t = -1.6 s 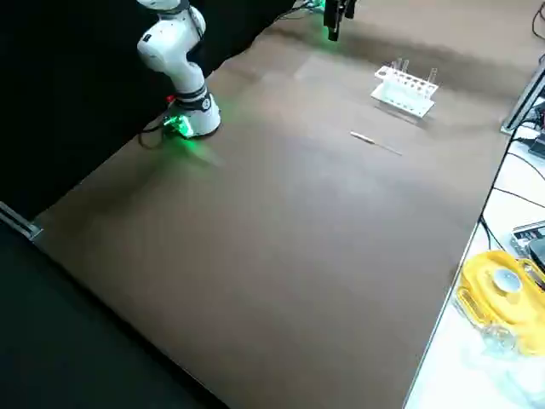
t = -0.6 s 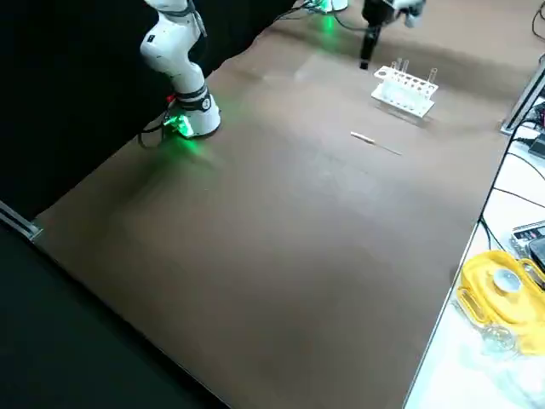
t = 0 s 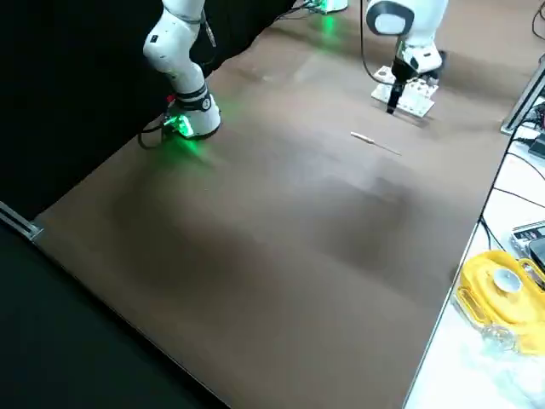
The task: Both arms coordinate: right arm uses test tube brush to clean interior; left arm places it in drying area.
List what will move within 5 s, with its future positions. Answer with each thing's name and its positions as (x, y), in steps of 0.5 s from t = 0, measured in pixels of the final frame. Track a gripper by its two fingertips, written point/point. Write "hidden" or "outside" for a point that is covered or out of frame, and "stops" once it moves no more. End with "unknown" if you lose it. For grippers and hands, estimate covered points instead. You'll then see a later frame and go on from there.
test tube brush: (376, 144) (376, 144) (376, 144) (376, 144) (376, 144) (376, 144) (374, 139) (374, 129) (376, 119) (386, 107) (397, 93)
robot's right gripper: (389, 111)/(396, 94) (393, 138)/(402, 121) (391, 150)/(397, 139) (388, 150)/(393, 142) (384, 151)/(388, 143) (386, 148)/(387, 147) (386, 144)/(387, 144) (385, 127)/(385, 126) (386, 120)/(386, 119) (394, 104)/(394, 103) (409, 80)/(408, 80)

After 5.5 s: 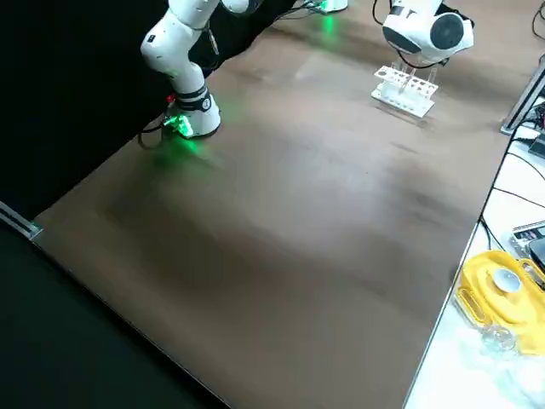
robot's right gripper: (423, 57)/(423, 56) (438, 38)/(438, 38) (442, 25)/(442, 25) (446, 14)/(445, 14) (449, 13)/(448, 13) (448, 16)/(447, 16) (445, 22)/(445, 22) (445, 24)/(444, 24) (446, 25)/(445, 25) stops

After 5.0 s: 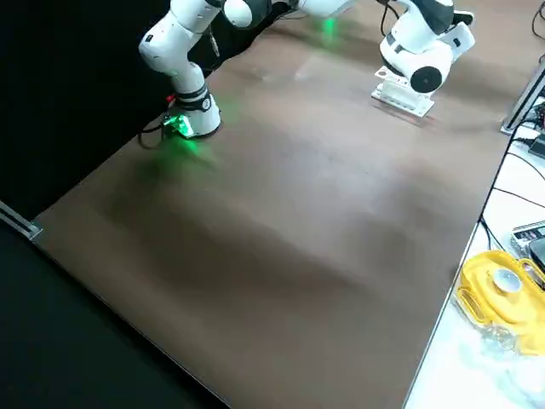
robot's right gripper: (445, 29)/(445, 29) (443, 33)/(443, 33) (441, 42)/(440, 42) (438, 48)/(438, 47) (437, 52)/(437, 52) (436, 56)/(435, 56) (437, 56)/(436, 56) (441, 44)/(440, 44) (446, 29)/(446, 28) (449, 26)/(449, 26) (446, 50)/(445, 50)

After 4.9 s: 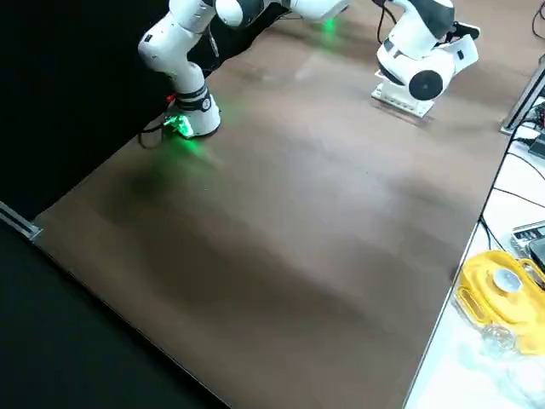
test tube brush: hidden hidden (404, 102) (400, 108) (395, 114) (389, 117) (385, 121) (382, 126) (378, 132) stops
robot's right gripper: (447, 44)/(447, 44) (438, 69)/(437, 69) (426, 84)/(425, 83) (417, 101)/(417, 101) (411, 113)/(411, 112) (402, 119)/(402, 119) (398, 122)/(398, 122) (389, 135)/(390, 134) (386, 138)/(389, 133) (387, 139)/(399, 122) (389, 117)/(405, 96)

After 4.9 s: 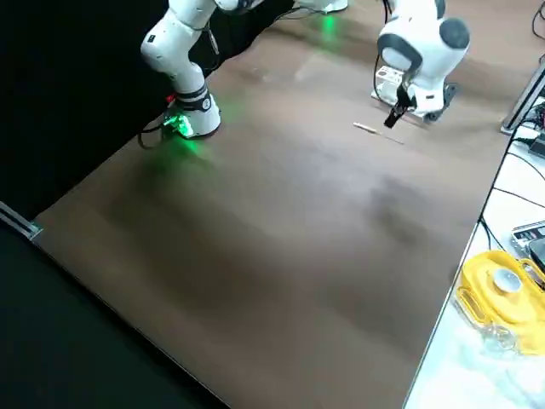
robot's left gripper: outside outside outside outside/(474, 13) (448, 20)/(473, 28) (435, 41)/(459, 50) (426, 61)/(450, 69) (417, 73)/(440, 81) (417, 75)/(437, 81) (417, 80)/(432, 84) (418, 81)/(431, 85)
robot's right gripper: (388, 126)/(402, 105) (378, 89)/(396, 66) (353, 52)/(373, 31) (332, 55)/(351, 35) (333, 58)/(350, 40) (335, 60)/(353, 42) (332, 67)/(351, 49) stops

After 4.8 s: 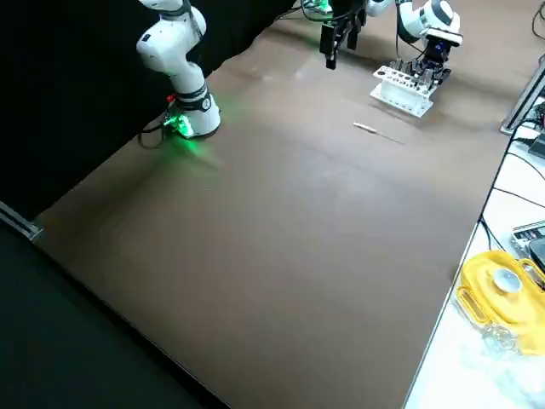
clear glass test tube: (425, 88) (425, 88) (425, 88) (424, 88) (426, 87) (430, 85) (437, 77) (451, 61) (464, 46) (473, 35) (482, 28)
robot's left gripper: (417, 81)/(431, 85) (419, 81)/(433, 84) (420, 81)/(433, 84) (420, 84)/(429, 86) (422, 84)/(429, 86) (423, 83)/(430, 85) (435, 74)/(442, 75) (450, 55)/(457, 56) (461, 42)/(468, 43) (471, 34)/(477, 37) (481, 27)/(484, 32)

